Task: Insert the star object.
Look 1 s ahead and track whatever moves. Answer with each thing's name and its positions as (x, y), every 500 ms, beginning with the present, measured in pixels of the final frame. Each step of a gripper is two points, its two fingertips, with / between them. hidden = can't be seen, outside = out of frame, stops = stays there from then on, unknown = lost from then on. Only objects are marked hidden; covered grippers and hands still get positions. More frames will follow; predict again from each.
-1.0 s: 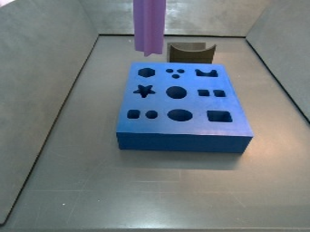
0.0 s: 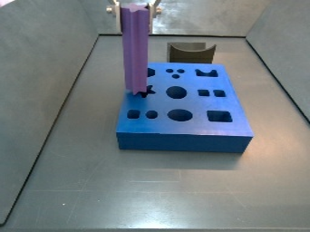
purple star peg: (136, 49) (144, 52) (152, 68)
robot gripper: (120, 32)/(150, 33) (128, 37)/(158, 36) (138, 54)/(166, 52)

